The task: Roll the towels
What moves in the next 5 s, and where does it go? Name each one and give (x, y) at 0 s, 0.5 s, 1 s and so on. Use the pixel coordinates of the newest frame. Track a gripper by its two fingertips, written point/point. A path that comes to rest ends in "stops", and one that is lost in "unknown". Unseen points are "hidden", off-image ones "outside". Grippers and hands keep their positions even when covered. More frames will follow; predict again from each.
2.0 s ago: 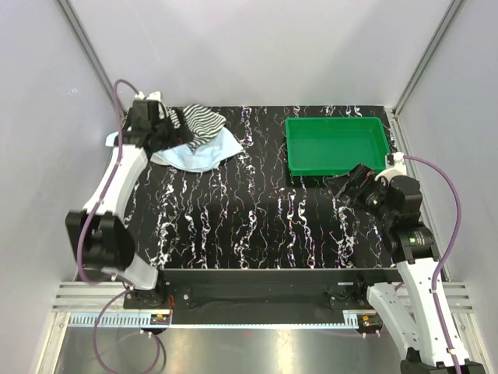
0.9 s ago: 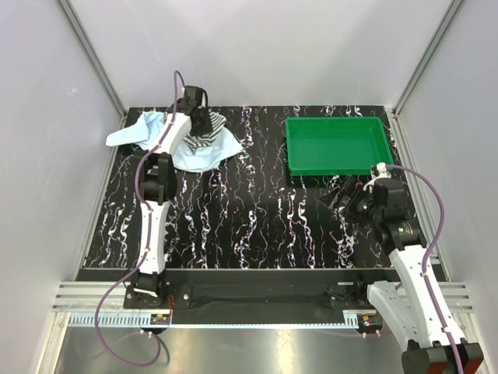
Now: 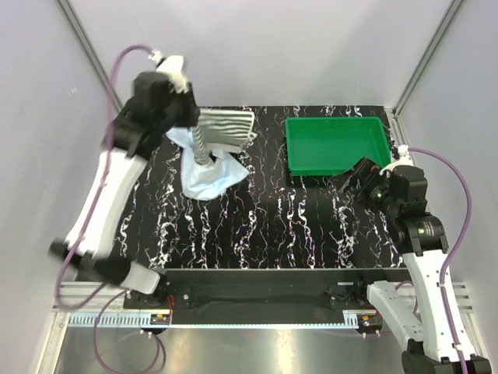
green and white striped towel: (219, 132) (238, 175) (253, 211) (254, 213) (255, 215) (258, 218) (264, 223) (268, 226) stops
light blue towel: (206, 165) (212, 168) (216, 170) (209, 168) (202, 166) (193, 158) (181, 141) (172, 129) stops
left gripper: (197, 119)/(195, 124) (205, 137)/(204, 155) (209, 150)/(208, 178) (195, 146)/(194, 164) (181, 141)/(179, 151) (169, 127)/(170, 136) (160, 96)/(171, 118) (184, 92)/(195, 122) (279, 147)/(269, 172) (298, 160)/(284, 183) (299, 162)/(285, 183)
right gripper: (330, 179)/(351, 199) (302, 185)/(309, 212) (280, 192)/(276, 224) (285, 205)/(283, 228) (291, 219)/(289, 233) (293, 221)/(292, 233) (290, 204)/(287, 224) (293, 195)/(293, 219) (308, 210)/(324, 226) (316, 218)/(336, 234) (321, 223)/(342, 239)

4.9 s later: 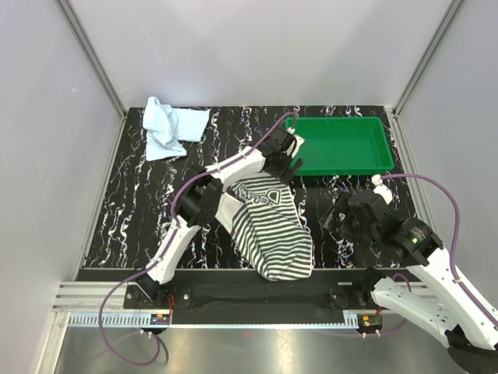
green and white striped towel: (268, 226) (268, 225) (260, 217) (244, 196) (233, 182) (235, 183) (237, 183) (254, 167) (246, 219) stops
left gripper: (301, 161)/(286, 184) (287, 169)/(279, 179) (267, 163)/(262, 167) (238, 143)/(234, 147) (216, 131)/(212, 134) (209, 134)/(204, 138) (202, 138)/(197, 142) (188, 144)/(186, 149) (185, 199)/(181, 203) stops
right gripper: (322, 224)/(342, 239) (315, 222)/(336, 237) (301, 214)/(320, 227) (280, 196)/(297, 207) (268, 181)/(283, 190) (280, 173)/(289, 181) (291, 165)/(295, 172) (316, 159)/(320, 166) (313, 206)/(320, 215) (311, 193)/(325, 208) (307, 193)/(322, 206)

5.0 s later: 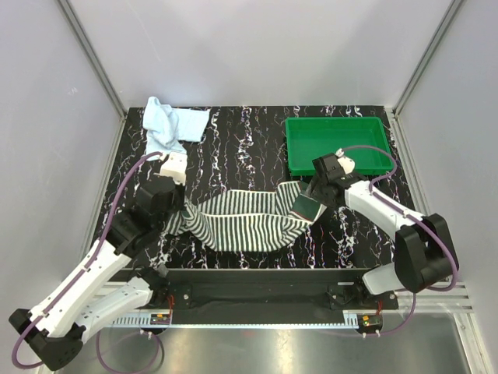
green and white striped towel: (246, 219) (246, 219) (246, 216) (244, 189) (242, 167) (246, 197) (248, 198) stops
green plastic tray: (338, 146) (338, 146) (338, 146) (338, 146) (338, 146) (338, 146) (338, 146) (338, 146) (338, 146) (326, 128) (325, 126)
left gripper: (186, 201)/(182, 205) (187, 201)/(183, 205) (183, 191)/(179, 195) (168, 163)/(165, 168) (150, 149)/(153, 165) (150, 171)/(164, 202) (146, 167)/(162, 194) (143, 159)/(158, 179) (143, 147)/(158, 169) (143, 144)/(159, 167) (147, 151)/(162, 176)
right gripper: (307, 192)/(322, 206) (314, 195)/(321, 202) (314, 181)/(318, 186) (320, 152)/(324, 157) (336, 159)/(340, 164) (342, 211)/(351, 225) (335, 197)/(351, 219) (338, 182)/(358, 206) (338, 164)/(355, 184) (328, 141)/(346, 162) (339, 151)/(357, 174)

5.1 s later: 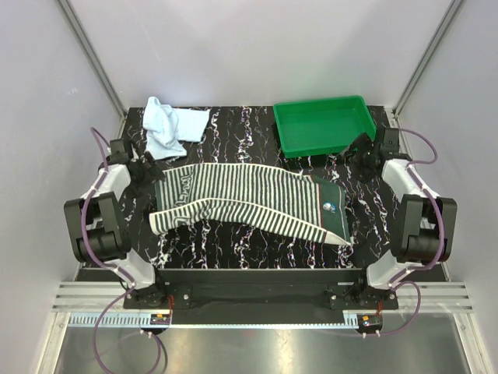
green and white striped towel: (251, 199) (251, 199) (250, 199) (250, 191) (249, 178) (242, 193) (241, 193) (241, 193) (242, 191) (283, 190) (326, 219)
left gripper: (148, 153)/(163, 178) (159, 148)/(170, 170) (167, 171)/(163, 177) (165, 164)/(162, 170) (161, 152)/(159, 157) (171, 162)/(167, 167) (171, 163)/(167, 167) (171, 161)/(167, 166) (168, 158)/(164, 163) (142, 162)/(139, 171) (165, 161)/(166, 185)
right gripper: (343, 154)/(361, 178) (350, 161)/(365, 191) (337, 172)/(350, 192) (334, 171)/(344, 181) (343, 159)/(348, 163) (328, 166)/(345, 187) (338, 157)/(355, 174) (340, 165)/(345, 170) (344, 160)/(348, 164) (379, 163)/(382, 170) (393, 195)/(394, 207)

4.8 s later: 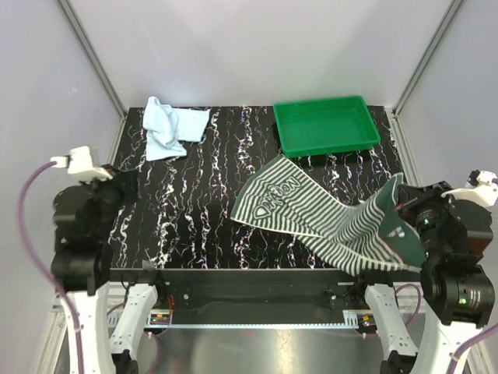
green and white striped towel: (328, 219) (320, 218) (314, 218) (313, 218) (312, 220) (306, 195) (280, 221) (270, 230) (265, 223) (262, 216) (260, 211)
left gripper: (138, 171)/(136, 194) (220, 139)/(226, 166) (274, 140)/(269, 167) (288, 152)/(281, 169) (282, 164)/(277, 171) (220, 161)/(216, 167) (152, 182)/(149, 188) (180, 183)/(176, 188) (183, 165)/(178, 169) (165, 162)/(172, 176) (145, 166)/(162, 190)
right gripper: (397, 192)/(397, 206) (385, 200)/(387, 209) (381, 200)/(383, 208) (379, 199)/(382, 208) (379, 198)/(382, 206) (398, 194)/(398, 208) (421, 205)/(414, 227) (380, 186)/(383, 194) (361, 168)/(364, 173) (360, 154)/(369, 164) (362, 142)/(379, 157)

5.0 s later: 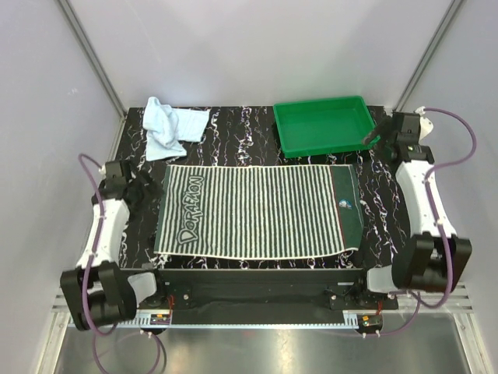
left gripper: (143, 170)/(160, 193) (147, 158)/(164, 182) (150, 146)/(168, 170) (156, 144)/(173, 166) (158, 144)/(174, 165) (173, 163)/(170, 168) (172, 161)/(168, 166) (167, 152)/(163, 157) (167, 161)/(163, 166) (168, 166)/(164, 171) (168, 167)/(165, 172)
right gripper: (363, 142)/(381, 157) (358, 154)/(376, 171) (352, 166)/(372, 186) (351, 157)/(368, 174) (352, 157)/(365, 172) (351, 161)/(356, 167) (353, 158)/(357, 162) (357, 147)/(364, 156) (349, 149)/(356, 163) (343, 152)/(350, 165) (341, 155)/(346, 163)

